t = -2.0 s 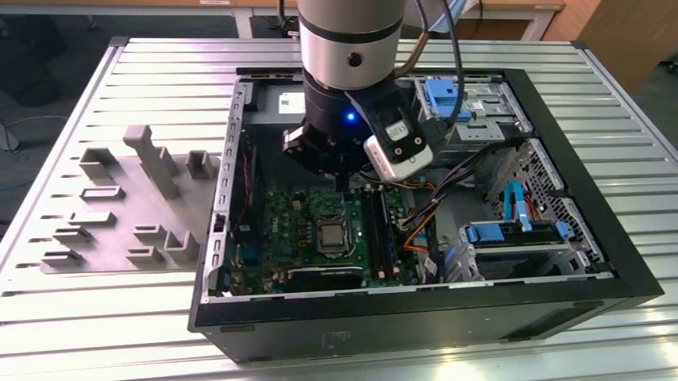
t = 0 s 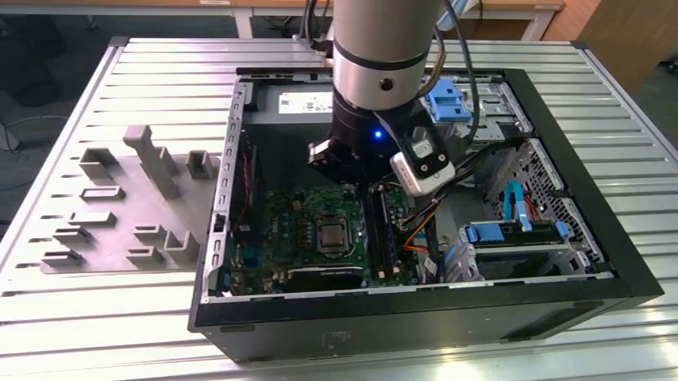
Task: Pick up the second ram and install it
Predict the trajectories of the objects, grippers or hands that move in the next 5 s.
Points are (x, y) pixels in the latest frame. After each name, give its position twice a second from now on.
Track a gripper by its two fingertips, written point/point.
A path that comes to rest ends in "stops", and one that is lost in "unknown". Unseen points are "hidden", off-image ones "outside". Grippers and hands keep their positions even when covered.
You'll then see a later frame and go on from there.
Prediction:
gripper: (362, 208)/(361, 208) (367, 210)/(366, 211) (374, 212)/(372, 212) (375, 215)/(373, 215) (375, 219)/(373, 219) (378, 220)/(376, 220) (378, 221)/(377, 221) (378, 223)/(377, 223) stops

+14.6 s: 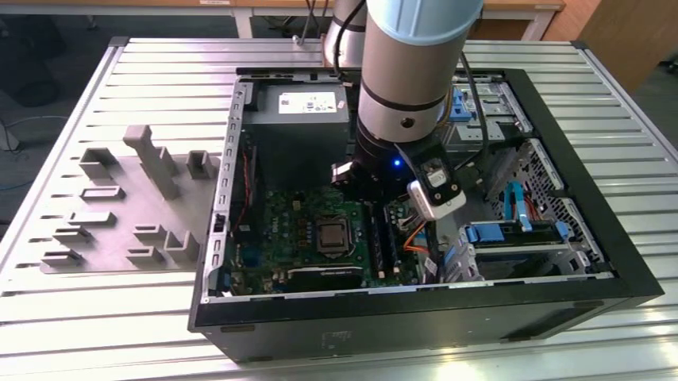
gripper: (378, 225)/(378, 225) (378, 222)/(378, 222) (377, 217)/(377, 217) (376, 209)/(375, 209) (375, 205)/(374, 205) stops

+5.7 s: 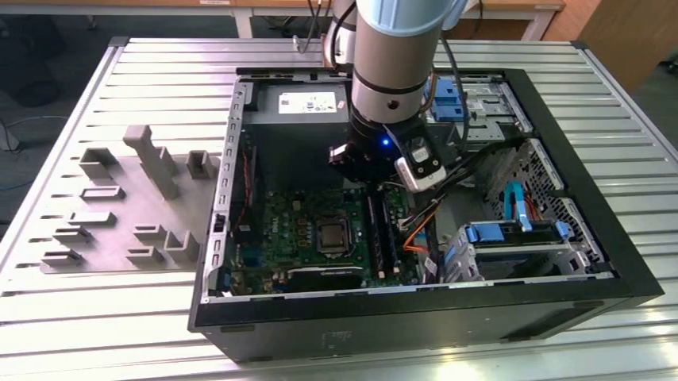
gripper: (372, 205)/(372, 205) (373, 201)/(372, 201) (373, 201)/(372, 201) (374, 208)/(374, 208) (376, 217)/(375, 217) (377, 226)/(377, 226) (379, 235)/(378, 235) (381, 246)/(380, 246) (382, 251)/(381, 251) stops

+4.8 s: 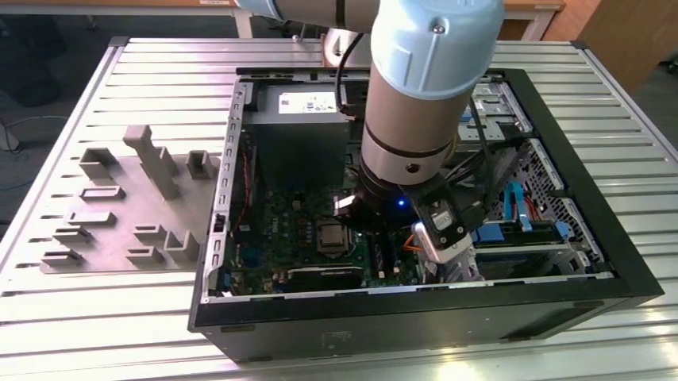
gripper: (381, 253)/(381, 253) (381, 253)/(381, 253) (381, 255)/(380, 255) (381, 255)/(380, 255) (381, 256)/(380, 256) (381, 256)/(380, 256) (380, 257)/(380, 257) (381, 254)/(381, 254) (383, 248)/(382, 248) (383, 247)/(383, 247) (382, 239)/(381, 239)

